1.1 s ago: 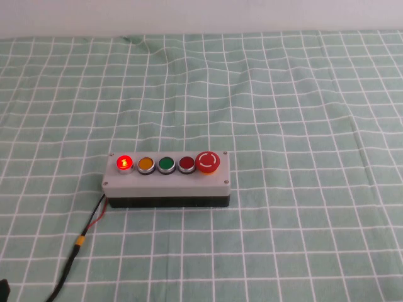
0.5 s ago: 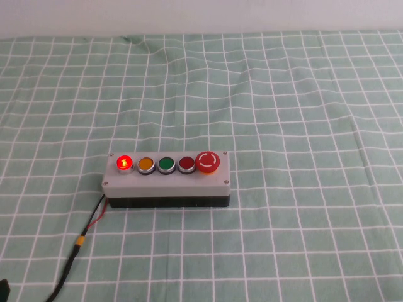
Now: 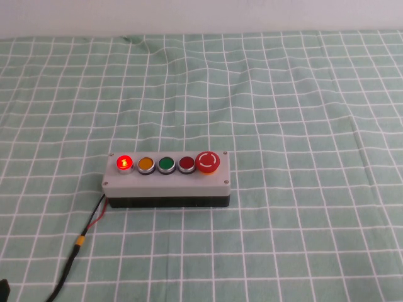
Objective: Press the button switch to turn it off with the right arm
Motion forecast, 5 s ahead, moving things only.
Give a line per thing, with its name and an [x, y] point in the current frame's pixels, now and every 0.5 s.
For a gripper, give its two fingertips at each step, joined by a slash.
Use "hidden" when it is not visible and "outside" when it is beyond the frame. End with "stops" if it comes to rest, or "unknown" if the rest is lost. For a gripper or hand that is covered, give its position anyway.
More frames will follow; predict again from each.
robot's right gripper: outside outside outside outside [372, 37]/[372, 37] [181, 84]/[181, 84] [112, 134]/[112, 134] [119, 144]/[119, 144] outside [298, 48]/[299, 48] [350, 149]/[350, 149]

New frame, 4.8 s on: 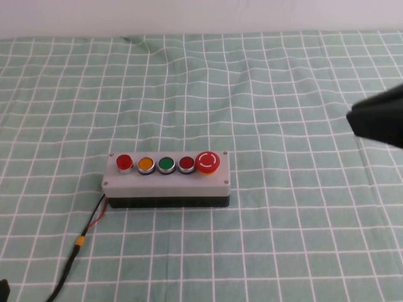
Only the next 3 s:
robot's right gripper: [351, 121]/[351, 121] [349, 151]/[349, 151] outside outside outside stops

